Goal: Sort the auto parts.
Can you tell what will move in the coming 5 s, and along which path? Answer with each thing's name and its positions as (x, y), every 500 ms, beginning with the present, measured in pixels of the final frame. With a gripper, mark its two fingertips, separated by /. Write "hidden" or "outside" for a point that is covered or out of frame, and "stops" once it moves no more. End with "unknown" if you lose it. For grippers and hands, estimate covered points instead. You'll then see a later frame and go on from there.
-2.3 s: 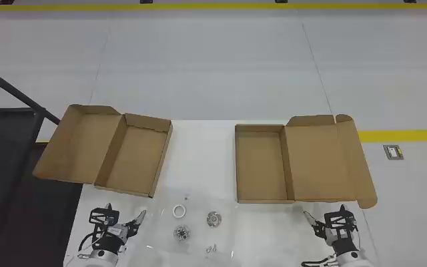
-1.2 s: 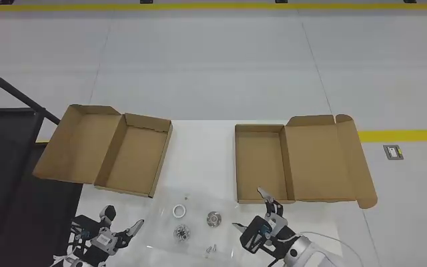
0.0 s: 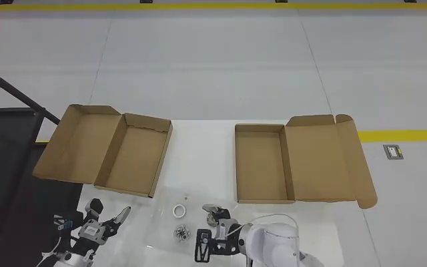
metal flange hub: (214, 219) (214, 219) (214, 219) (214, 219) (209, 217) (208, 205) (235, 169) (256, 153) (259, 155) stops
robot's right gripper: (203, 247)/(209, 199) (204, 243)/(204, 203) (211, 228)/(213, 207) (213, 224)/(213, 211) (204, 215)/(204, 209) (206, 220)/(207, 212) (237, 156)/(241, 151) (257, 152)/(261, 149) (249, 154)/(272, 140) (236, 165)/(264, 140) (212, 229)/(226, 185)

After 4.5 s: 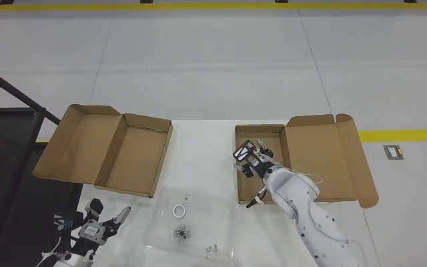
robot's right gripper: (236, 165)/(264, 140) (212, 229)/(226, 185) (208, 240)/(214, 194) (206, 241)/(203, 212) (208, 251)/(202, 233) (208, 252)/(202, 238) (210, 254)/(204, 239) (209, 252)/(204, 240) (207, 247)/(207, 246) (202, 240)/(202, 239) (207, 242)/(203, 226)

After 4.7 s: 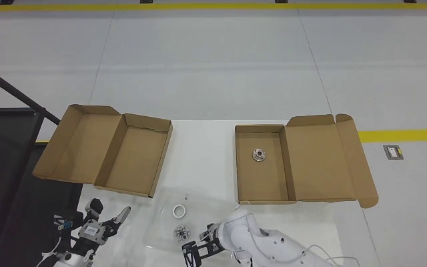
robot's right gripper: (207, 239)/(206, 235) (206, 239)/(203, 223) (203, 241)/(200, 227) (201, 239)/(199, 233) (197, 226)/(196, 225) (205, 215)/(205, 214) (255, 163)/(256, 163) (261, 167)/(263, 166) (245, 173)/(259, 160) (216, 228)/(220, 197) (217, 236)/(212, 193)

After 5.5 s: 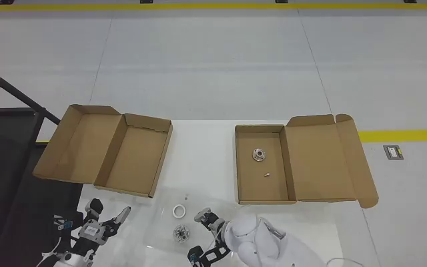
robot's right gripper: (218, 244)/(198, 209) (215, 249)/(197, 227) (215, 253)/(201, 237) (217, 254)/(203, 239) (215, 249)/(205, 239) (213, 247)/(205, 238) (203, 236)/(203, 236) (193, 217)/(193, 216) (222, 172)/(222, 171) (264, 165)/(264, 165) (254, 169)/(275, 156)

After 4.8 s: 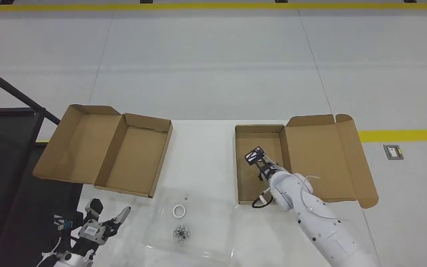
small metal bolt: hidden (264, 170) (262, 170) (258, 170) (256, 174) (256, 180) (257, 182) (255, 179) stops
white ring: (179, 211) (179, 211) (179, 211) (179, 211) (179, 211) (179, 211) (179, 211) (180, 211) (180, 208) (174, 195) (160, 179)
robot's left gripper: (92, 201)/(129, 208) (107, 197)/(147, 219) (157, 197)/(190, 232) (164, 202)/(192, 239) (176, 192)/(193, 213) (173, 199)/(185, 214) (173, 199)/(184, 212) (178, 204)/(184, 211) (184, 202)/(184, 202) (168, 189)/(168, 189) (164, 188)/(164, 189)
robot's right gripper: (261, 167)/(268, 162) (244, 171)/(277, 152) (251, 195)/(291, 177) stops

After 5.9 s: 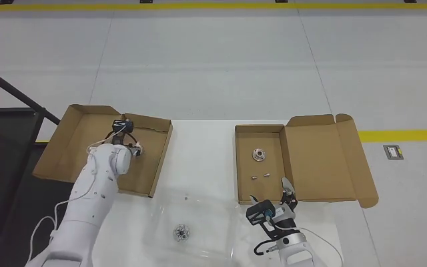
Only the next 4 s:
metal gear disc: (181, 233) (181, 233) (181, 233) (181, 233) (181, 233) (181, 233) (181, 233) (181, 233) (175, 217)
robot's left gripper: (133, 149)/(133, 149) (122, 143)/(145, 143) (139, 141)/(173, 154) (169, 188)/(191, 228) (175, 201)/(195, 242) (173, 213)/(200, 245) (169, 218)/(198, 244) (175, 227)/(190, 239) (172, 214)/(187, 225)

